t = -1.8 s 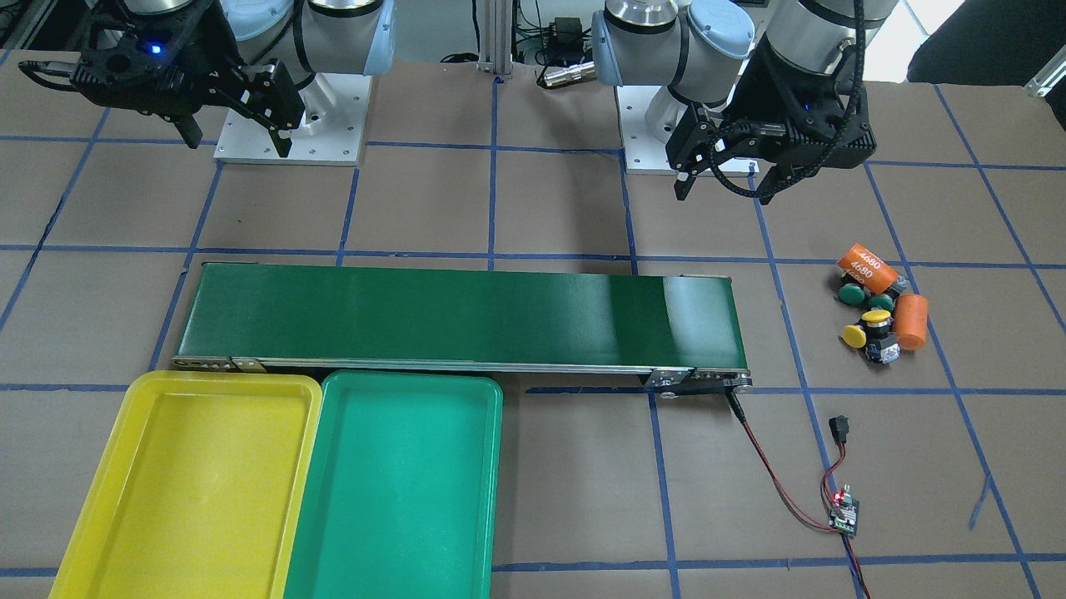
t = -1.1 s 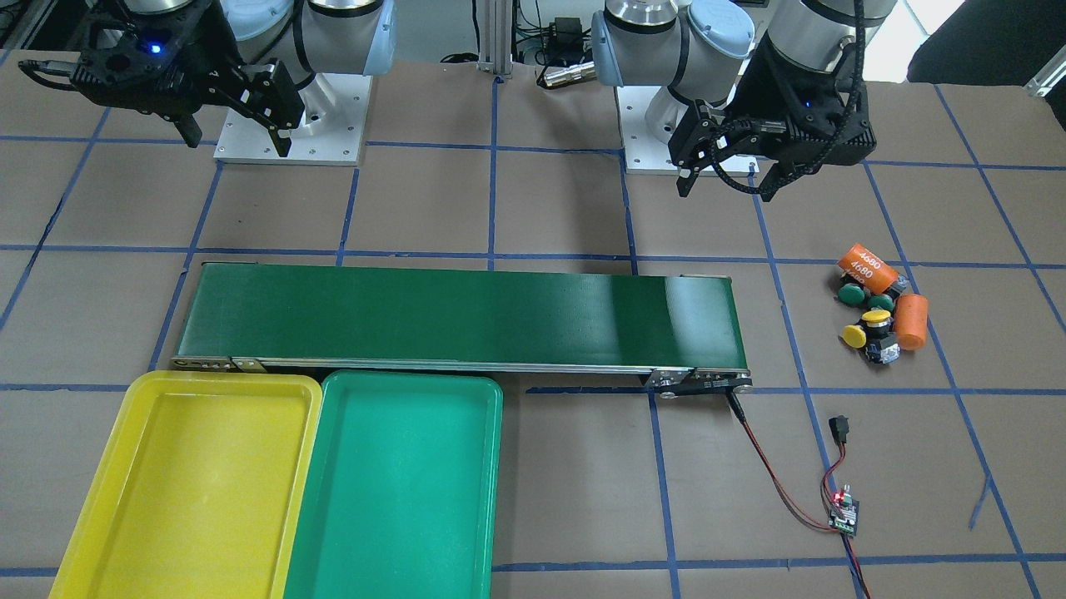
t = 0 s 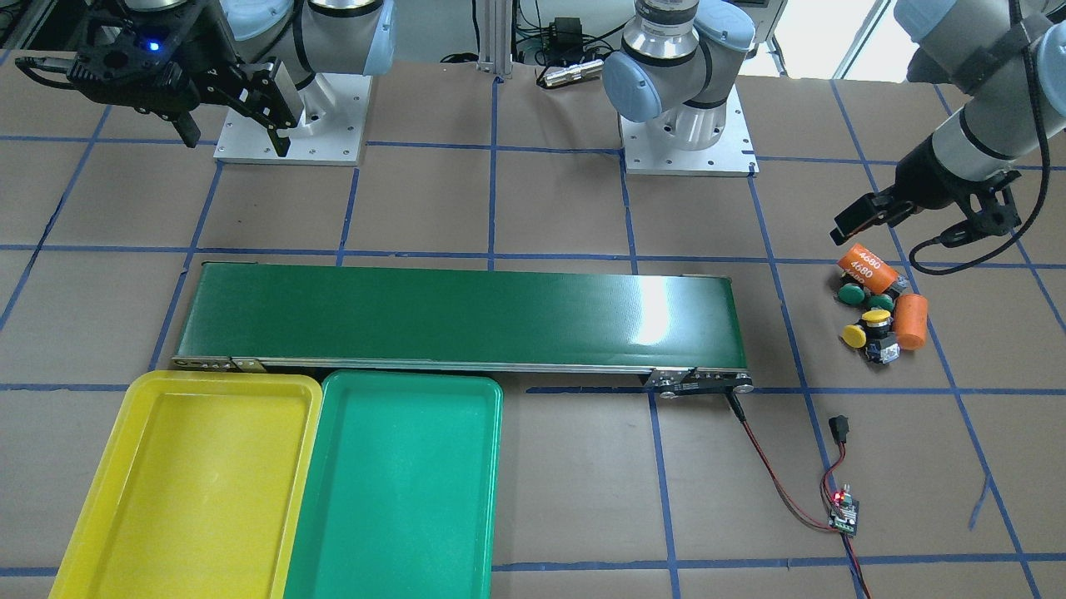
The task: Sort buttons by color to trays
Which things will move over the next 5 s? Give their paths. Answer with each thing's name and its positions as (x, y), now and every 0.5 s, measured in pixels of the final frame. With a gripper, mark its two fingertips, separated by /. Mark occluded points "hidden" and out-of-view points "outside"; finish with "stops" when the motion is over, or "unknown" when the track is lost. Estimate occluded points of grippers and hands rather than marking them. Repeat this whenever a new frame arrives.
orange cylinder labeled 4680: (869, 268) (869, 268) (869, 268) (868, 268) (858, 269) (826, 272) (793, 275) (719, 291) (646, 308) (621, 312) (610, 313)
robot's left gripper: (882, 224)/(833, 241) (873, 239)/(834, 260) (870, 248)/(835, 270) (873, 253)/(840, 274) (867, 258)/(847, 271) (860, 253)/(841, 266) (793, 262)/(775, 281) (667, 286)/(657, 312) (630, 285)/(620, 314) (677, 285)/(660, 324) (798, 287)/(768, 322)

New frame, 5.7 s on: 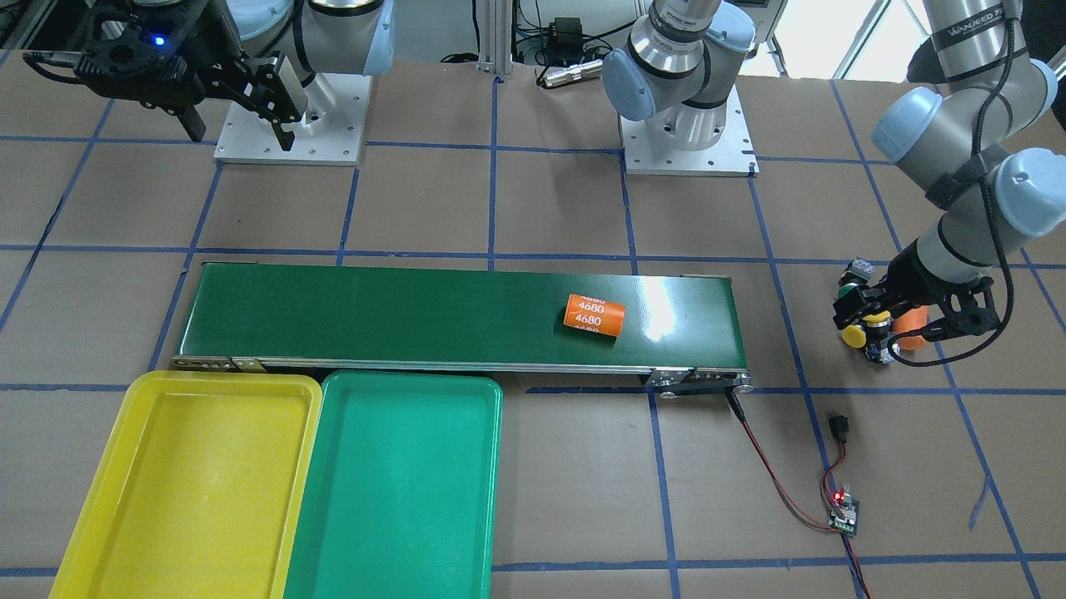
orange cylinder labeled 4680: (595, 314) (583, 314) (571, 314) (559, 314) (548, 314) (536, 314) (524, 314) (512, 313) (501, 313) (490, 312) (479, 311)
yellow push button: (879, 336) (881, 338) (882, 339) (883, 341) (833, 338) (774, 334) (697, 324) (621, 314) (605, 311) (597, 310) (587, 309)
robot's left gripper: (887, 314)/(838, 325) (903, 315)/(854, 324) (886, 319)/(864, 324) (888, 322)/(865, 326) (858, 329)/(830, 326) (797, 327)/(769, 314) (710, 327)/(689, 307) (644, 319)/(631, 296) (620, 320)/(605, 285) (682, 336)/(648, 285) (823, 343)/(769, 305)

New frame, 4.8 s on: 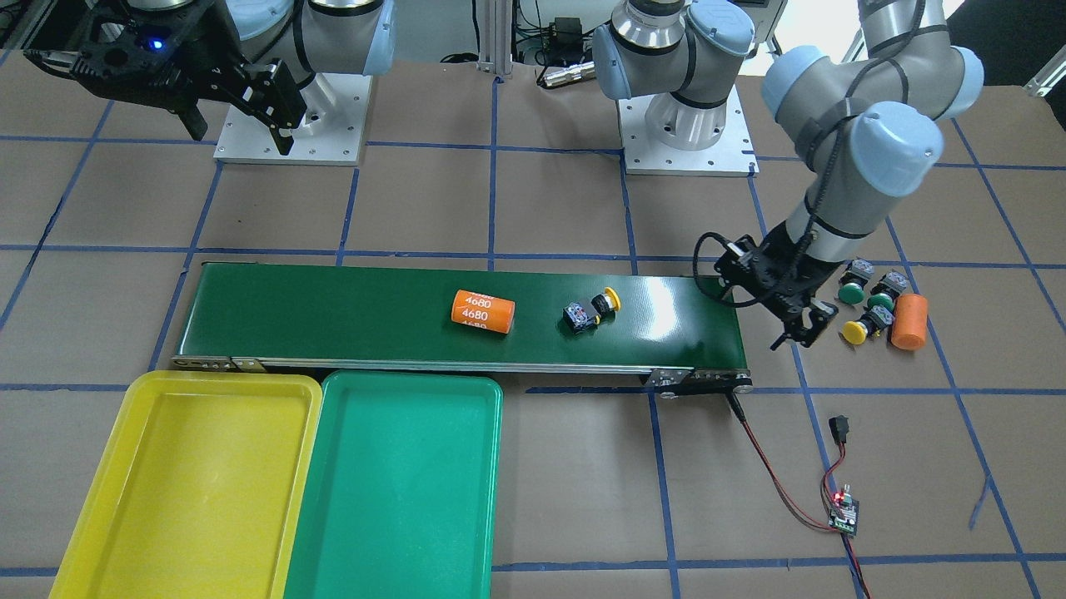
orange cylinder labeled 4680: (483, 311) (471, 311) (460, 311) (449, 310) (437, 310) (426, 310) (415, 310) (404, 309) (392, 308) (381, 308) (370, 308)
plain orange cylinder: (911, 321) (911, 321) (911, 321) (913, 323) (916, 326) (857, 329) (777, 334) (693, 327) (604, 307) (578, 304) (569, 305)
yellow push button: (591, 310) (580, 309) (569, 308) (558, 308) (547, 308) (537, 308) (527, 308) (516, 308) (504, 308) (493, 307) (482, 307)
robot's left gripper: (773, 345)/(724, 302) (883, 324)/(829, 298) (934, 331)/(878, 313) (945, 340)/(893, 322) (922, 336)/(890, 324) (933, 338)/(905, 325) (843, 353)/(818, 328) (676, 339)/(662, 309) (597, 311)/(590, 280) (619, 323)/(600, 268) (746, 305)/(703, 256)
robot's right gripper: (285, 151)/(206, 138) (284, 153)/(207, 136) (286, 152)/(209, 137) (293, 141)/(210, 141) (290, 140)/(206, 142) (293, 151)/(210, 153) (292, 159)/(210, 160) (294, 186)/(214, 184) (292, 197)/(216, 185) (292, 204)/(225, 176) (295, 212)/(241, 172)

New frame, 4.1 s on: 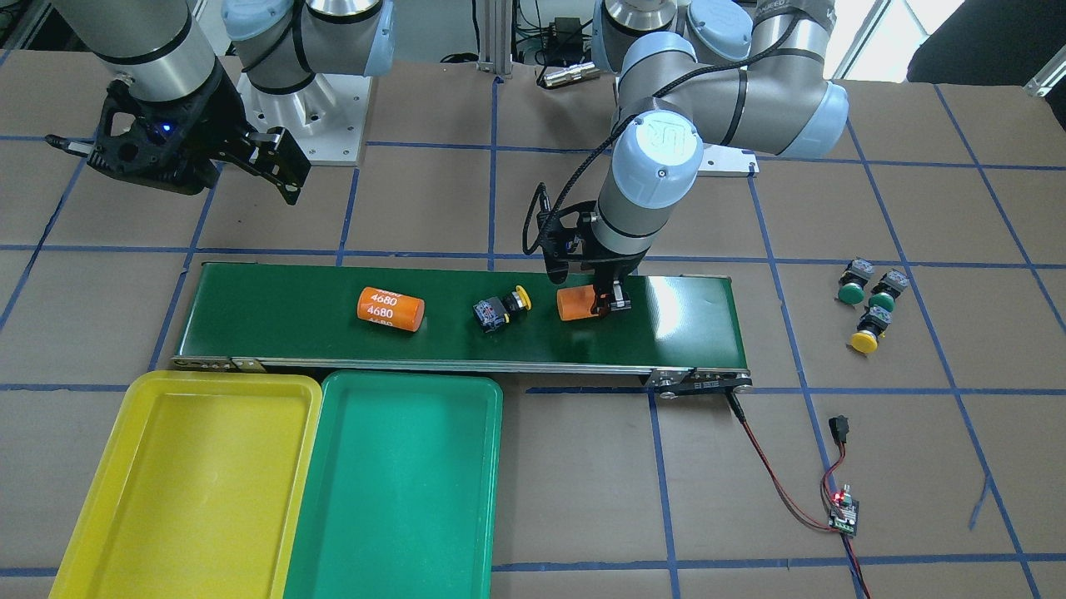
orange cylinder labeled 4680: (390, 308) (379, 308) (368, 308) (357, 307) (346, 307) (335, 306) (324, 306) (314, 306) (303, 306) (292, 306) (280, 305)
plain orange cylinder: (585, 303) (576, 304) (567, 306) (557, 308) (547, 310) (536, 311) (526, 310) (517, 310) (506, 310) (496, 310) (486, 310)
yellow push button: (501, 308) (490, 307) (479, 306) (469, 306) (458, 306) (448, 306) (437, 306) (427, 306) (417, 306) (407, 306) (398, 305)
yellow push button: (871, 329) (871, 329) (871, 329) (871, 329) (871, 329) (864, 330) (823, 336) (783, 341) (694, 320) (594, 296) (581, 297)
robot's left gripper: (595, 310)/(586, 274) (637, 321)/(615, 268) (786, 302)/(737, 256) (886, 302)/(831, 275) (892, 336)/(842, 314) (886, 345)/(840, 325) (872, 338)/(850, 328) (822, 358)/(800, 340) (668, 340)/(656, 316) (599, 307)/(591, 279) (631, 326)/(607, 273)
robot's right gripper: (292, 199)/(218, 183) (292, 205)/(227, 175) (296, 215)/(244, 173) (305, 227)/(262, 181) (310, 248)/(275, 198) (327, 256)/(294, 207) (349, 272)/(318, 222) (378, 302)/(350, 252) (386, 313)/(359, 265) (389, 323)/(363, 276) (391, 327)/(365, 280)

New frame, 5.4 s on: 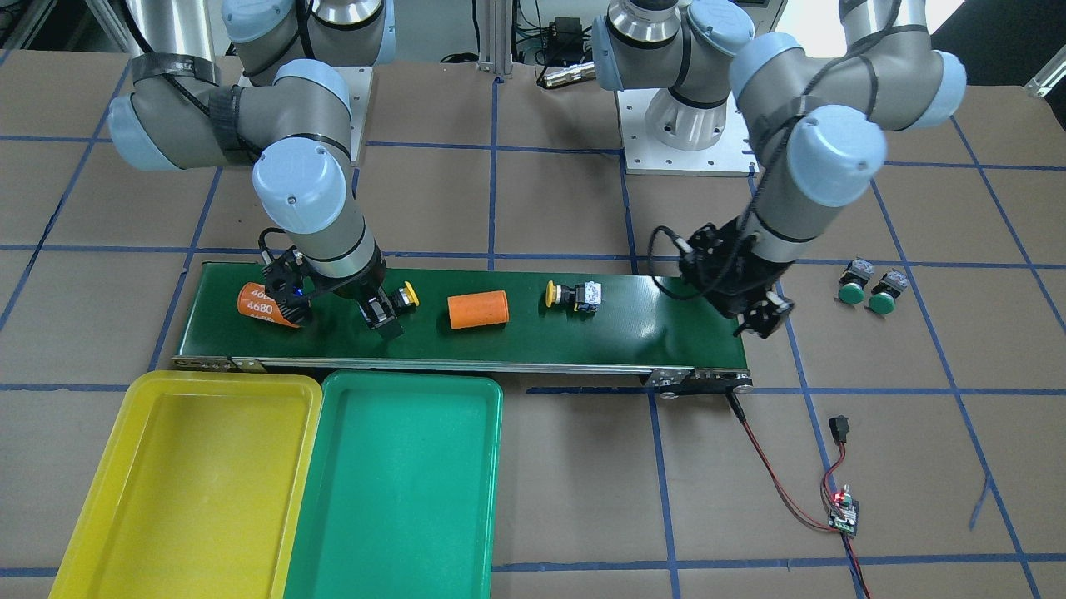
orange cylinder labeled 4680: (270, 304) (259, 304) hidden hidden hidden (217, 301) (206, 301) (189, 301) (153, 301) (136, 298) (137, 292)
plain orange cylinder: (478, 310) (467, 308) (457, 308) (446, 308) (434, 307) (423, 306) (412, 306) (401, 306) (389, 305) (378, 304) (367, 304)
yellow push button: (391, 304) (384, 306) (340, 329) (276, 370) (220, 412) (164, 453) stops
yellow push button: (573, 296) (564, 295) (554, 295) (543, 295) (532, 295) (521, 295) (510, 295) (499, 294) (488, 293) (478, 293) (467, 293)
green push button: (886, 293) (886, 293) (886, 293) (886, 293) (886, 293) (886, 293) (878, 290) (870, 287) (865, 284) stops
green push button: (855, 283) (855, 283) (855, 283) (855, 283) (855, 283) (855, 283) (850, 279) (845, 275) (838, 272) stops
robot's left gripper: (730, 331)/(687, 284) (873, 307)/(820, 280) (926, 308)/(874, 287) (909, 302)/(865, 282) (901, 302)/(864, 286) (891, 302)/(871, 294) (889, 300)/(881, 297) (898, 301)/(867, 287) (891, 298)/(846, 275) (887, 295)/(842, 279) (885, 289)/(842, 285)
robot's right gripper: (391, 330)/(367, 285) (383, 322)/(372, 302) (352, 340)/(342, 318) (245, 402)/(239, 377) (151, 471)/(148, 444) (150, 480)/(144, 454) (161, 472)/(147, 450) (166, 476)/(131, 429) (146, 397)/(110, 345) (152, 301)/(137, 240) (192, 276)/(180, 215)

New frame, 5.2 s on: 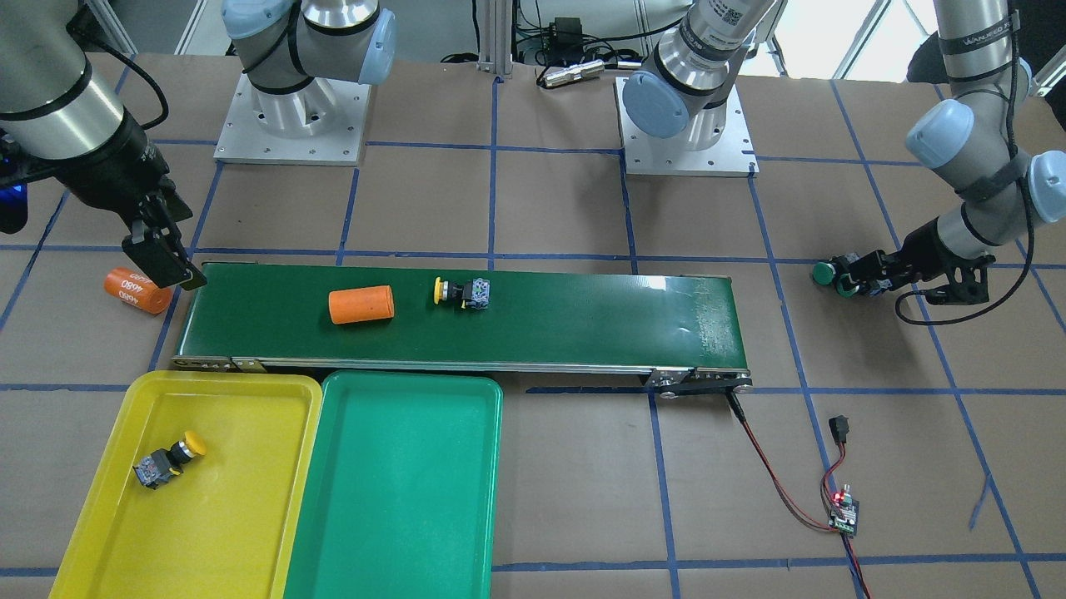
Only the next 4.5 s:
plain orange cylinder: (361, 304) (350, 304) (338, 303) (326, 303) (314, 303) (303, 303) (290, 302) (278, 301) (265, 301) (255, 301)
yellow push button: (461, 293) (450, 293) (438, 293) (427, 292) (416, 291) (406, 291) (395, 291) (384, 291) (371, 291) (361, 291)
green push button: (863, 283) (863, 283) (840, 286) (763, 295) (689, 302) (617, 306) (595, 311) (578, 316) (566, 316) (556, 316)
robot's left gripper: (882, 288)/(842, 287) (880, 288)/(845, 288) (875, 289)/(838, 287) (805, 296)/(760, 297) (685, 313)/(636, 306) (633, 311)/(582, 301) (699, 300)/(639, 297) (838, 290)/(789, 308) (883, 264)/(847, 288) (867, 276)/(825, 287)
robot's right gripper: (198, 282)/(185, 220) (206, 264)/(201, 201) (247, 249)/(248, 188) (272, 251)/(269, 190) (314, 279)/(307, 220) (344, 294)/(339, 234) (354, 302)/(350, 243) (362, 312)/(359, 254) (371, 319)/(366, 262) (371, 315)/(367, 260)

